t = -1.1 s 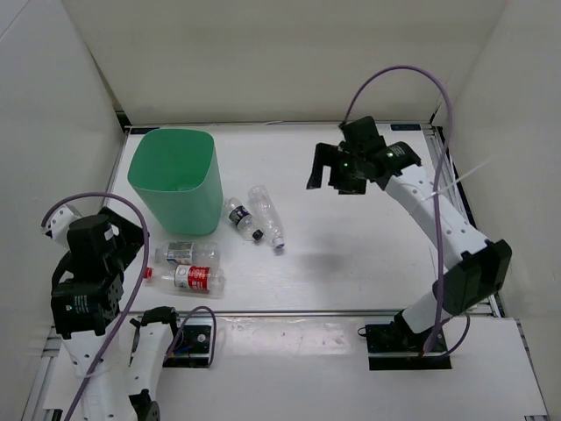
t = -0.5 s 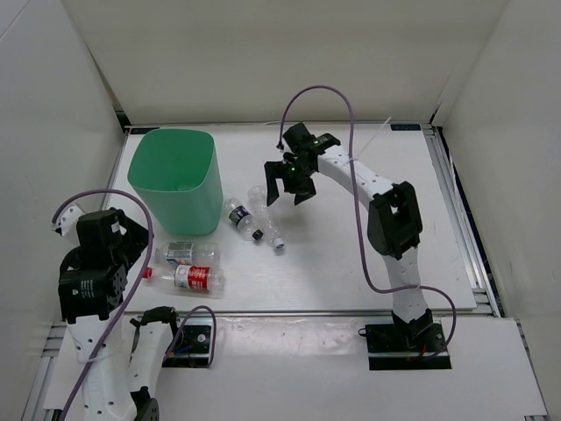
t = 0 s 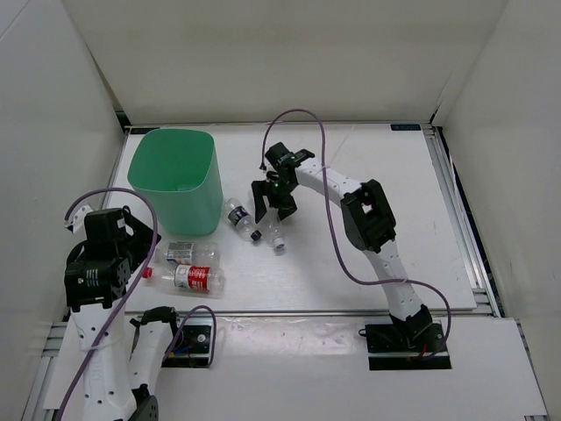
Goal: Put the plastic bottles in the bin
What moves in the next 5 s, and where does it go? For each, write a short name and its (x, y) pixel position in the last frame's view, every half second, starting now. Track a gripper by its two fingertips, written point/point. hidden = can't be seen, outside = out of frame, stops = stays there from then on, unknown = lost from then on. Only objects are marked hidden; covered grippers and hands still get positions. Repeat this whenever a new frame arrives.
clear unlabeled bottle: (268, 218) (259, 165) (204, 138) (163, 175) (174, 181) stops
small bottle with black cap: (242, 219) (241, 220) (241, 220) (241, 220) (241, 220) (241, 222) (236, 205) (209, 117) (188, 147) hidden hidden
bottle with red label and cap: (186, 278) (186, 278) (186, 278) (186, 278) (186, 278) (186, 278) (186, 278) (186, 278) (186, 278) (186, 278) (172, 259)
robot's left gripper: (126, 264)/(151, 237) (128, 263)/(152, 236) (133, 272)/(157, 246) (128, 271)/(152, 243) (131, 275)/(152, 246) (132, 277)/(154, 249) (133, 280)/(156, 253) (147, 292)/(166, 264) (152, 293)/(172, 265) (169, 294)/(183, 265) (185, 301)/(191, 282)
robot's right gripper: (258, 221)/(278, 220) (258, 179)/(272, 181) (179, 122)/(192, 118) (213, 138)/(243, 129) (250, 211)/(272, 208) (230, 215)/(251, 212) (241, 228)/(251, 227) (202, 118)/(215, 114) (181, 151)/(197, 143) (205, 106)/(240, 88) (239, 168)/(271, 148)

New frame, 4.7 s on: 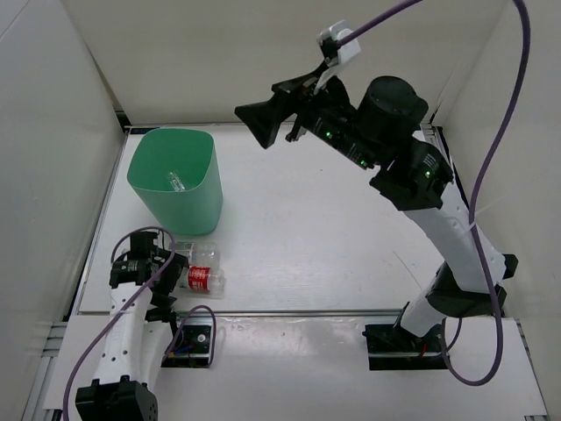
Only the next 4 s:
bottle with red label and cap: (186, 278) (165, 249) (133, 187) (158, 158) (181, 162) stops
bottle with blue and white label: (188, 254) (188, 256) (188, 256) (188, 256) (188, 256) (187, 256) (185, 256) (138, 206) (137, 166)
robot's left gripper: (174, 297)/(186, 268) (178, 285)/(183, 265) (102, 185)/(111, 163) (115, 157)/(138, 129) (145, 250)/(157, 223) (178, 269)/(187, 242) (182, 259)/(186, 245) (144, 229)/(149, 212) (127, 170)/(137, 154)
robot's right gripper: (234, 109)/(269, 88) (254, 181)/(286, 162) (267, 191)/(299, 174) (265, 192)/(297, 175) (266, 198)/(296, 181) (264, 207)/(293, 189) (270, 208)/(299, 189) (268, 208)/(297, 190) (258, 210)/(287, 192)

